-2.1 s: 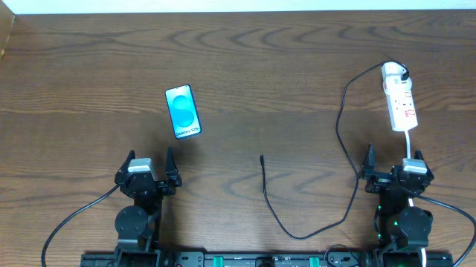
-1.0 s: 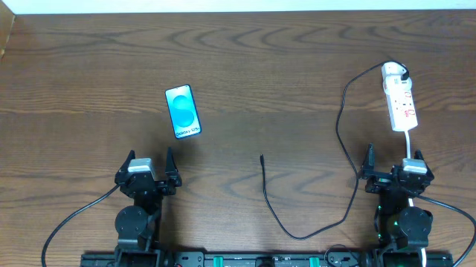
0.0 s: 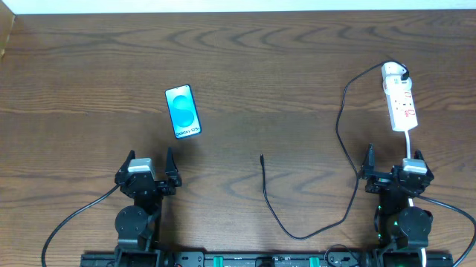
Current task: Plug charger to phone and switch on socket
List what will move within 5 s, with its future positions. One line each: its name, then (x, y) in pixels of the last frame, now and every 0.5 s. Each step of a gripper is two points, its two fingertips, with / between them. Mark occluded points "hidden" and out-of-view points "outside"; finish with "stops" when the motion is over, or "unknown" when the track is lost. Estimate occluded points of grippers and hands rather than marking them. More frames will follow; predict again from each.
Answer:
robot's left gripper: (134, 152)/(169, 151) (134, 152)/(169, 151) (134, 152)/(169, 151) (136, 152)/(171, 151) (136, 136)/(172, 136) (141, 104)/(175, 104) (150, 93)/(183, 89) (165, 94)/(179, 92) (156, 82)/(193, 74) (161, 95)/(195, 86) (160, 106)/(193, 98)

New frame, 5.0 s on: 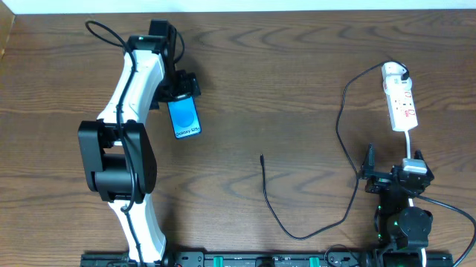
robot's left gripper: (160, 106)/(193, 98) (163, 112)/(195, 104) (166, 114)/(197, 106) (168, 112)/(198, 104) (167, 115)/(198, 107) (167, 118)/(198, 110) (167, 116)/(197, 109) stops

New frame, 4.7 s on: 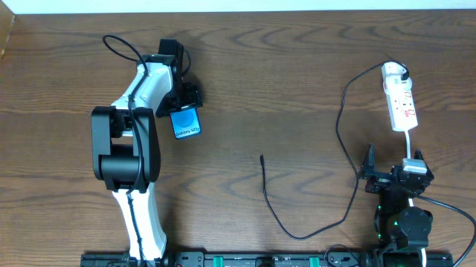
blue-screen smartphone: (182, 111) (181, 111) (182, 110) (182, 108) (182, 107) (214, 101) (241, 94) (242, 91) stops
robot's left gripper: (169, 114)/(195, 108) (170, 114)/(194, 108) (171, 113)/(193, 108) (171, 114)/(193, 109) (170, 106)/(193, 100) (219, 105)/(233, 88) (239, 101)/(243, 74) stops

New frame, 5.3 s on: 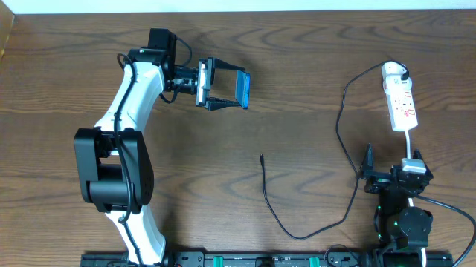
blue-screen smartphone: (242, 90) (242, 90) (242, 90) (242, 90) (239, 92) (235, 94) (233, 92) (236, 90) (243, 92) (251, 94) (259, 94)
robot's left gripper: (240, 100)/(243, 71) (240, 100)/(243, 71) (240, 100)/(243, 71) (240, 100)/(243, 71) (239, 101)/(243, 73) (229, 107)/(235, 81) (229, 101)/(234, 75) (233, 102)/(238, 77) (240, 102)/(246, 77) (250, 106)/(257, 81) (258, 105)/(264, 79)
robot's right gripper: (370, 146)/(413, 151) (383, 140)/(428, 149) (396, 133)/(445, 144) (395, 84)/(451, 86) (358, 44)/(402, 36) (340, 33)/(375, 29) (335, 25)/(362, 32) (295, 43)/(318, 51) (267, 83)/(290, 88) (257, 101)/(281, 99) (258, 95)/(281, 94)

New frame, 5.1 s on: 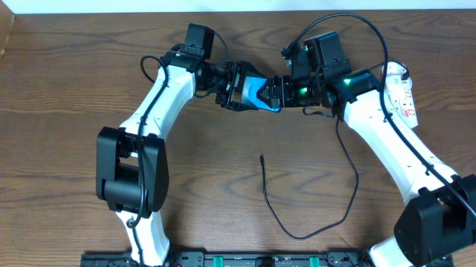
blue-screen smartphone: (261, 94) (265, 95) (268, 97) (275, 91) (295, 73) (298, 52) (277, 52) (267, 55) (267, 53) (267, 50) (242, 56)
robot's left gripper: (259, 105)/(265, 79) (263, 107)/(268, 81) (266, 109)/(272, 83) (266, 91)/(266, 90) (273, 76)/(275, 68) (262, 69)/(266, 38) (254, 60)/(258, 27) (254, 56)/(257, 30) (257, 53)/(259, 35) (258, 45)/(258, 43) (247, 43)/(247, 41)
robot's right gripper: (259, 94)/(280, 94) (260, 94)/(279, 94) (264, 95)/(273, 95) (269, 101)/(269, 101) (305, 69)/(305, 69) (307, 46)/(307, 46) (286, 51)/(286, 51) (275, 53)/(275, 53) (273, 53)/(273, 53) (272, 49)/(272, 51) (268, 23)/(268, 63)

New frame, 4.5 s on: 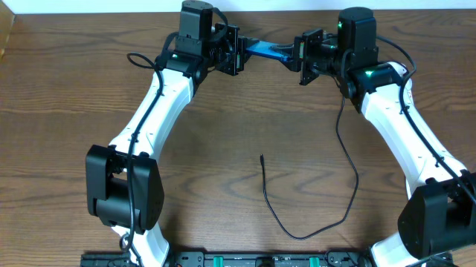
blue-screen smartphone: (267, 50) (242, 56) (216, 62) (205, 66) (203, 70) stops
robot's left gripper: (258, 45)/(258, 43) (247, 43)/(247, 41) (209, 44)/(209, 42) (200, 57)/(200, 56) stops
robot's right gripper: (272, 49)/(272, 51) (268, 23)/(268, 63) (279, 34)/(284, 63) (258, 134)/(289, 149) (259, 172)/(292, 178) (258, 163)/(288, 166) (243, 168)/(267, 167) (248, 159)/(267, 158) (249, 161)/(268, 161) (252, 165)/(266, 165) (256, 170)/(258, 170)

